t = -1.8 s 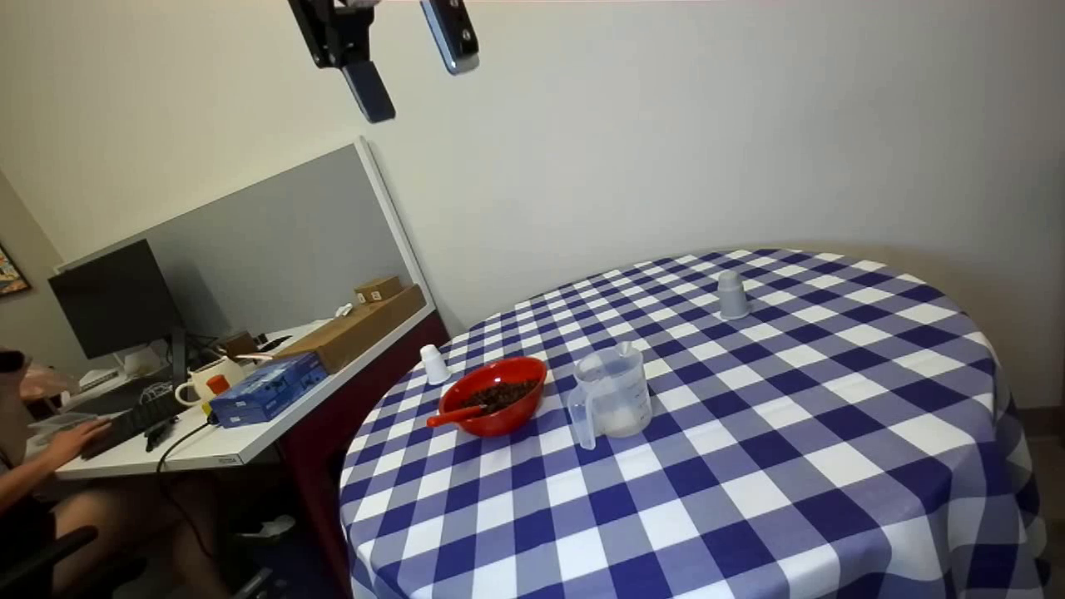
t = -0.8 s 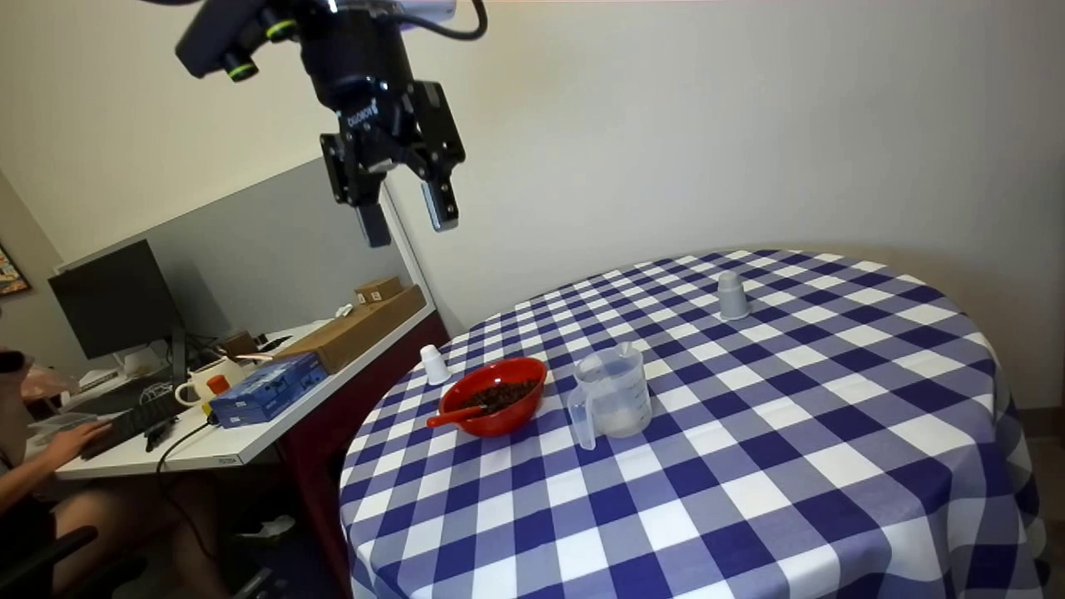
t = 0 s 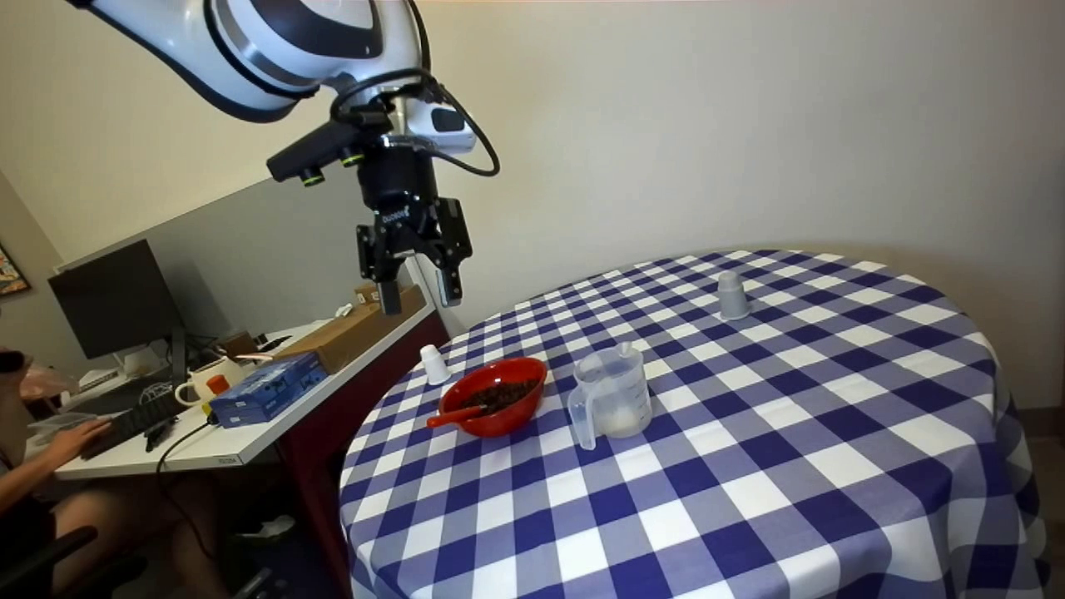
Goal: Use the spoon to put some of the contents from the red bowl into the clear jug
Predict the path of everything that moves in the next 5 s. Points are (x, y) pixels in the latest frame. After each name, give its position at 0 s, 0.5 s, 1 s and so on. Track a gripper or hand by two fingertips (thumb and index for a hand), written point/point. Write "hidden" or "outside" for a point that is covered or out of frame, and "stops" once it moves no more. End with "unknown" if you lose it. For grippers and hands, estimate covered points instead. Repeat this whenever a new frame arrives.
red-handled spoon: (468, 411) (468, 411) (468, 411) (468, 411) (468, 411) (468, 411) (468, 411) (469, 410) (470, 410) (473, 401) (474, 388)
hand on the right: (90, 428)/(110, 421) (90, 428)/(110, 421) (90, 428)/(110, 421) (90, 428)/(110, 421) (90, 428)/(110, 421) (89, 428)/(108, 420) (88, 428)/(106, 419) (97, 423)/(117, 414) (106, 419)/(127, 410) (116, 417)/(137, 406) (125, 413)/(146, 401)
gripper: (452, 306)/(398, 316) (461, 334)/(411, 339) (464, 353)/(415, 356) (458, 378)/(410, 377) (458, 392)/(411, 390) (455, 406)/(409, 404) (456, 423)/(410, 419) (446, 435)/(420, 433) (438, 436)/(428, 435) (441, 428)/(431, 427) (443, 412)/(433, 412)

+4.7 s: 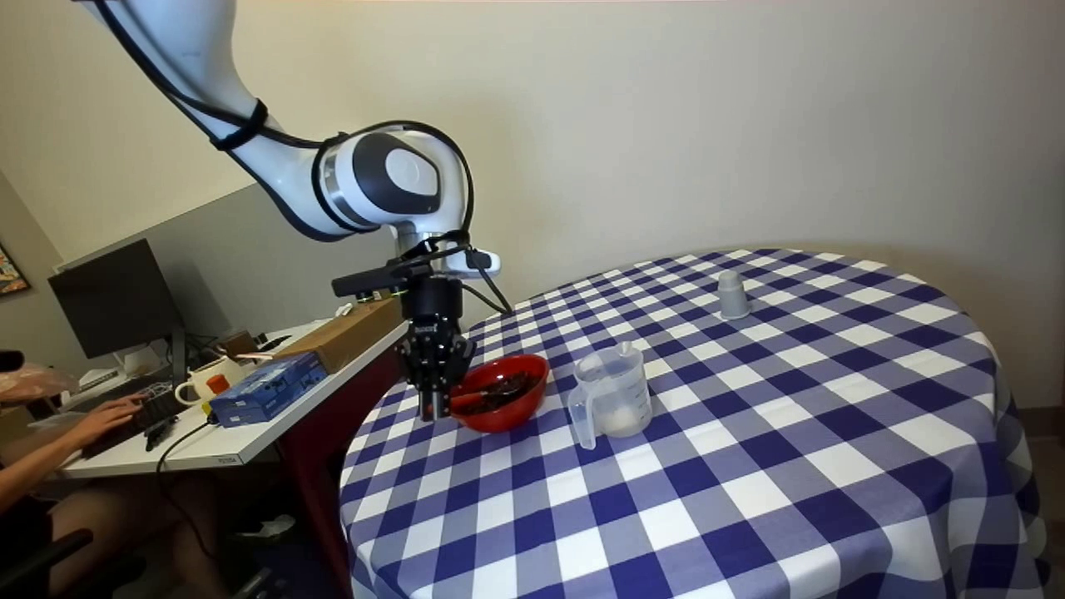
red-handled spoon: (474, 396) (474, 384) (466, 380) (483, 374) (509, 366) (536, 364) (564, 364) (589, 361) (598, 361) (597, 358) (595, 350)
hand on the right: (120, 416)/(140, 404) (128, 411)/(149, 400) (126, 421)/(146, 412) (121, 424)/(140, 415) (115, 423)/(133, 413) (123, 421)/(143, 412) (136, 420)/(158, 411) (139, 418)/(161, 410) (140, 418)/(161, 409) (155, 407)/(174, 404) (181, 391)/(194, 396)
gripper: (442, 422)/(432, 421) (441, 411)/(432, 410) (430, 412)/(419, 411) (431, 393)/(421, 392) (463, 398)/(452, 397) (488, 405)/(476, 403) (517, 406)/(504, 405) (550, 405)/(536, 406) (574, 405)/(559, 410) (560, 406)/(546, 412) (573, 387)/(560, 396)

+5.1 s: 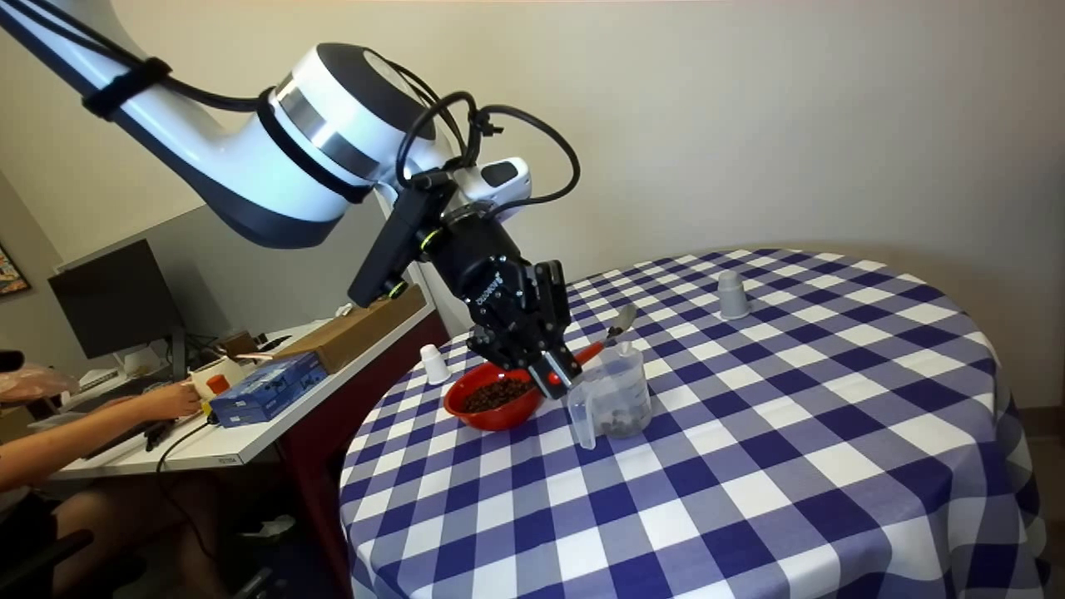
red-handled spoon: (594, 348) (597, 343) (601, 338) (570, 334) (516, 299) (463, 332) (472, 382) (491, 393) stops
white mug: (210, 381) (118, 369) (27, 358) (3, 352) (0, 349) (0, 348) (3, 350) (29, 369) (140, 372) (202, 377) (207, 380)
hand on the right: (188, 386)/(200, 394) (111, 382)/(126, 389) (33, 378)/(53, 384) (6, 371)/(19, 372) (2, 369)/(12, 369) outside outside (19, 387)/(42, 392) (105, 371)/(120, 383) (173, 373)/(186, 387) (180, 377)/(193, 388)
gripper: (577, 385)/(564, 395) (589, 376)/(577, 388) (590, 374)/(579, 386) (551, 374)/(540, 383) (494, 322)/(483, 329) (446, 360)/(433, 366) (450, 415)/(436, 421) (472, 419)/(459, 425) (479, 417)/(467, 422) (482, 417)/(464, 425) (499, 397)/(449, 419)

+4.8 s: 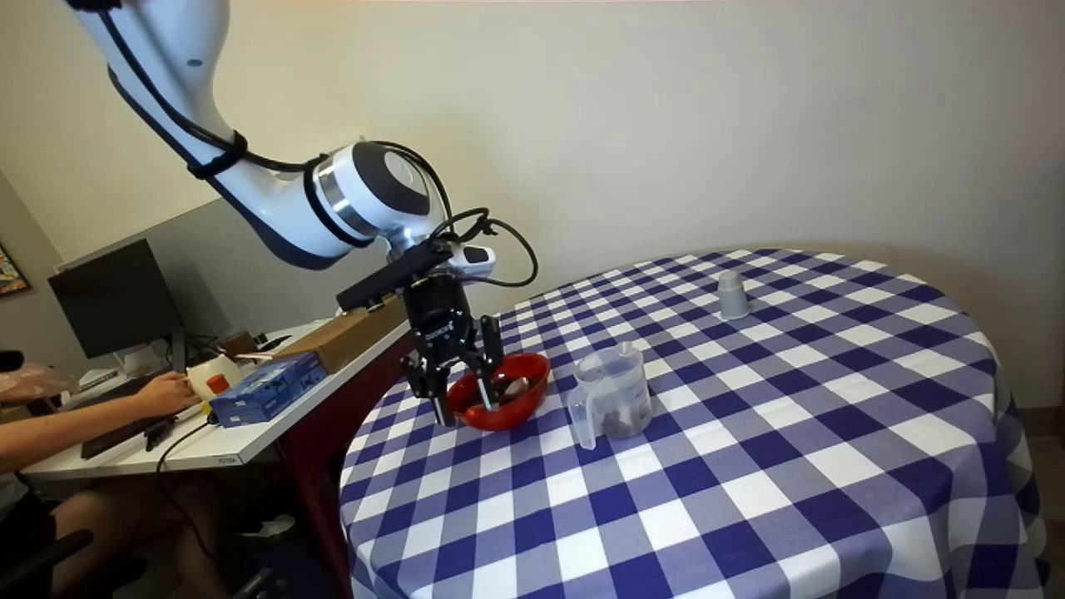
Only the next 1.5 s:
hand on the right: (180, 374)/(193, 388) (179, 380)/(193, 389) (159, 388)/(178, 390) (75, 428)/(88, 418)
gripper: (493, 410)/(455, 426) (503, 361)/(449, 384) (524, 280)/(473, 305) (509, 231)/(460, 249)

